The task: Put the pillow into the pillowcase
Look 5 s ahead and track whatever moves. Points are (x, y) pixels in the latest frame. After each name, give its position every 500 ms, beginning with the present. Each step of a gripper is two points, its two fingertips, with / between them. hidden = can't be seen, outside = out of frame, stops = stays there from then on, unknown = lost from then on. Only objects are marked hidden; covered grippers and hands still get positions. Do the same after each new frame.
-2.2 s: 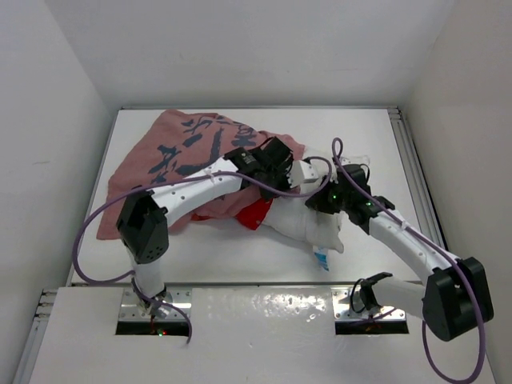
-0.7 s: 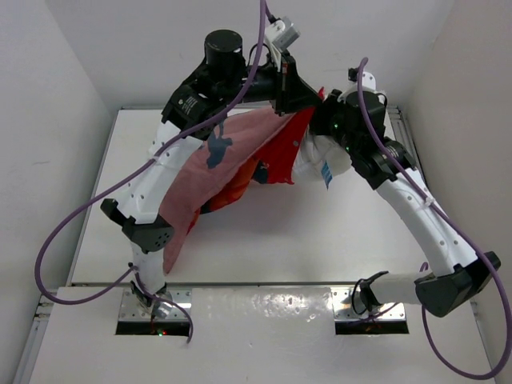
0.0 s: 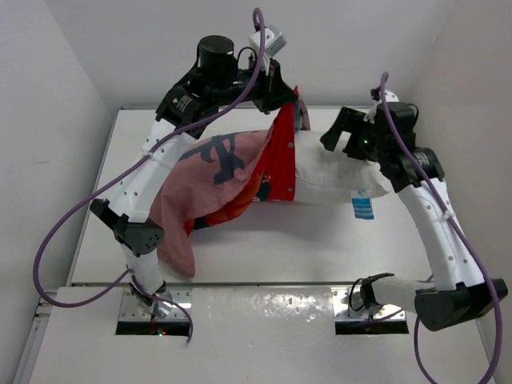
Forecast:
white pillow: (294, 166) (289, 169) (282, 164) (273, 156) (264, 151) (270, 136) (269, 127) (268, 117) (285, 100) (302, 126) (305, 135)
red and pink printed pillowcase: (222, 178) (216, 177) (210, 175) (200, 171) (199, 167) (202, 168) (209, 165) (217, 162) (239, 154) (231, 165) (230, 168)
robot's left gripper: (297, 94)/(298, 95) (285, 101)/(286, 102) (279, 103)/(280, 104) (259, 89)/(260, 90) (256, 68)/(258, 70) (260, 52)/(262, 53) (256, 45)/(258, 46) (234, 26)/(236, 27) (246, 26)/(248, 27) (283, 44)/(284, 46) (286, 49)/(288, 50)
robot's right gripper: (323, 138)/(352, 145) (352, 125)/(373, 134) (373, 135)/(381, 140) (371, 132)/(381, 140) (336, 188)/(340, 193) (293, 143)/(297, 154) (273, 143)/(275, 152) (313, 115)/(314, 116) (335, 119)/(341, 125) (320, 157)/(329, 169) (334, 147)/(340, 162)

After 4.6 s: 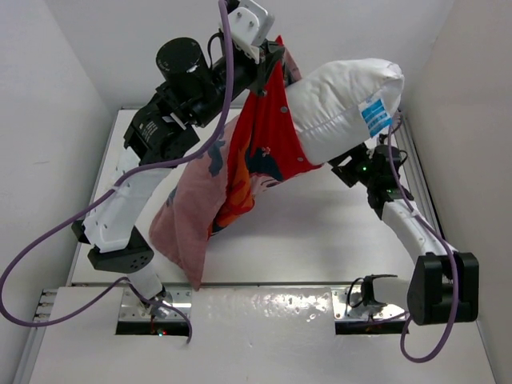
white pillow: (304, 130) (306, 136) (298, 139) (301, 126) (319, 96) (305, 85) (301, 89) (307, 89) (298, 83) (304, 73) (301, 81)
red and pink printed pillowcase: (230, 166) (230, 168) (224, 169) (238, 164) (284, 155) (306, 152) (296, 152) (301, 143) (293, 144) (290, 118) (293, 137)
robot's left gripper: (283, 45)/(284, 46) (287, 50)/(288, 52) (286, 52)/(288, 53) (284, 55)/(286, 57) (275, 34)/(277, 35) (223, 20)/(225, 21) (201, 32)/(203, 32) (176, 23)/(178, 24) outside (166, 2)/(168, 3) (162, 23)/(164, 24)
robot's right gripper: (323, 155)/(332, 167) (333, 147)/(339, 161) (318, 156)/(324, 170) (320, 156)/(320, 157) (392, 73)/(393, 73) (418, 61)/(419, 61) (406, 79)/(407, 80) (439, 57)/(440, 57) (437, 29)/(438, 29) (453, 27)/(454, 27) (429, 76)/(430, 76)

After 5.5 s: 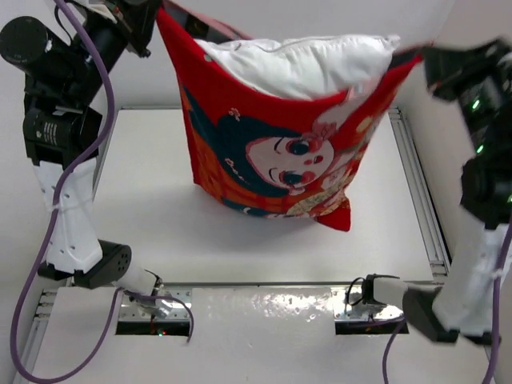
white pillow: (288, 116) (293, 108) (281, 110) (274, 112) hidden (280, 180) hidden hidden hidden hidden hidden
red and pink printed pillowcase: (280, 128) (293, 106) (280, 105) (273, 112) (274, 137) (266, 169) (253, 209) (261, 194) (268, 192) stops
robot's left gripper: outside outside outside outside outside outside (55, 29)/(59, 30) (141, 53)/(161, 54) (132, 100)/(161, 102) (104, 128)/(140, 130) (110, 207)/(144, 213)
robot's right gripper: (435, 44)/(436, 45) (478, 11)/(479, 11) (451, 44)/(452, 45) (448, 61)/(449, 62) (479, 46)/(481, 46) outside (439, 78)/(440, 79) (346, 59)/(362, 70) (338, 100)/(360, 114) (361, 154)/(389, 167) (354, 229)/(380, 249)

